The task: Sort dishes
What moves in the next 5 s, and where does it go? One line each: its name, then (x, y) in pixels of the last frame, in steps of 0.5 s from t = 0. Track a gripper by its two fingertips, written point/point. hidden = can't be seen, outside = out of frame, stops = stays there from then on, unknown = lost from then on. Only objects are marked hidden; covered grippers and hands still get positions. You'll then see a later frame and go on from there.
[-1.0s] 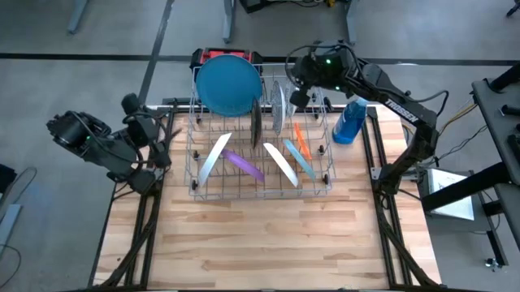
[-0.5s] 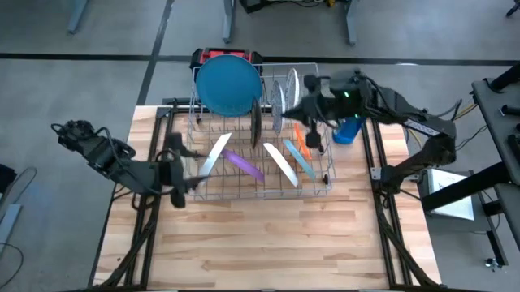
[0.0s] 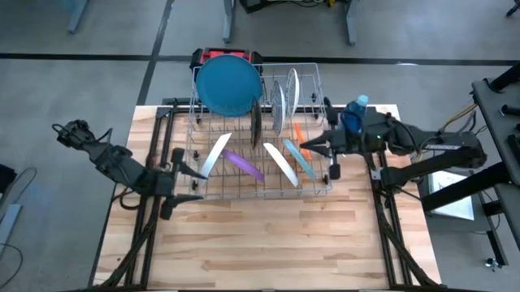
robot's left gripper: (208, 179)/(204, 196) (197, 172)/(194, 188) (199, 175)/(199, 184) (180, 131)/(180, 131) (172, 112)/(172, 112) (159, 109)/(159, 109) (154, 103)/(154, 103) (150, 94)/(150, 94) stops
robot's right gripper: (299, 147)/(299, 147) (313, 160)/(313, 160) (317, 163)/(317, 163) (326, 167)/(326, 167) (328, 169)/(328, 169) (330, 172)/(330, 172) (330, 172)/(330, 172) (329, 173)/(329, 173) (329, 173)/(329, 173) (329, 173)/(329, 173) (332, 181)/(332, 181)

